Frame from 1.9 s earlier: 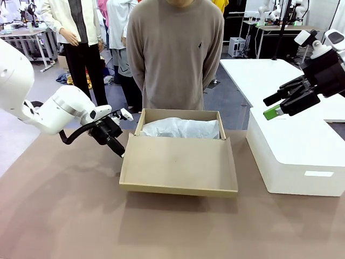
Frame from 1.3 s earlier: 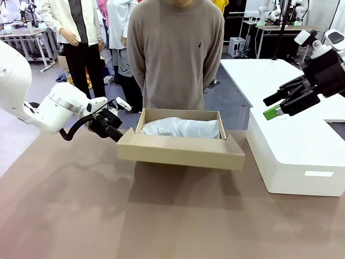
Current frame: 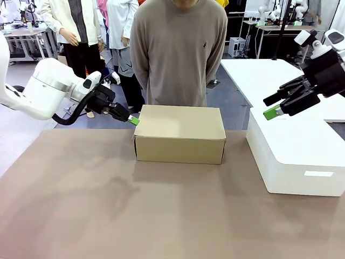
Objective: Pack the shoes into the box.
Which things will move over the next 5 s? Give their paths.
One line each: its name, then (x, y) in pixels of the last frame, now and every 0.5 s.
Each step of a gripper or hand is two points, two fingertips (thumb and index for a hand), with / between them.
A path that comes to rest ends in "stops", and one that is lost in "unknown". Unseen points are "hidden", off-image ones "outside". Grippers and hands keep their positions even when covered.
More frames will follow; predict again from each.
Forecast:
robot's left gripper: (138, 122)/(138, 122) (138, 123)/(138, 123) (138, 123)/(138, 123) (132, 119)/(132, 119) (113, 112)/(111, 110) (107, 109)/(99, 102) stops
robot's right gripper: (266, 103)/(266, 116) (266, 103)/(266, 116) (266, 103)/(266, 116) (266, 103)/(265, 116) (266, 103)/(266, 116) (254, 101)/(251, 114) (227, 100)/(219, 111) (226, 99)/(217, 110) (220, 98)/(214, 103) (200, 105)/(200, 106) (193, 110)/(193, 110)

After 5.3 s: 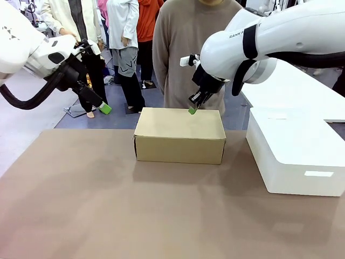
hand on the left: outside outside outside outside outside outside outside outside outside (128, 104)/(131, 108) (139, 118)/(134, 133)
hand on the right: outside outside outside outside outside outside outside outside outside (226, 95)/(224, 101) (223, 120)/(226, 138)
robot's right gripper: (192, 110)/(192, 110) (192, 110)/(191, 110) (189, 113)/(189, 113) (189, 117)/(189, 117) (190, 109)/(190, 109) (194, 108)/(194, 108) (194, 108)/(194, 109) (201, 105)/(195, 109) (233, 111)/(218, 122) (254, 124)/(236, 139) (254, 125)/(236, 140)

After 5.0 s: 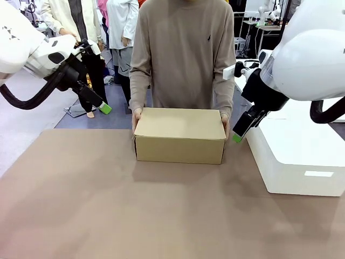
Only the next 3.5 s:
brown cardboard shoebox: (180, 136) (220, 74) (263, 60) (284, 73) (288, 82) (292, 91) stops
hand on the left: (139, 118)/(134, 133) (173, 60)/(180, 78) (230, 57)/(239, 70) (235, 85)/(240, 93) (197, 108)/(197, 115) (158, 131)/(154, 137) (166, 132)/(162, 138) (172, 133)/(168, 139)
hand on the right: (223, 120)/(226, 138) outside (265, 45)/(274, 51) (255, 63)/(262, 68) (237, 92)/(241, 97) (219, 122)/(220, 126) stops

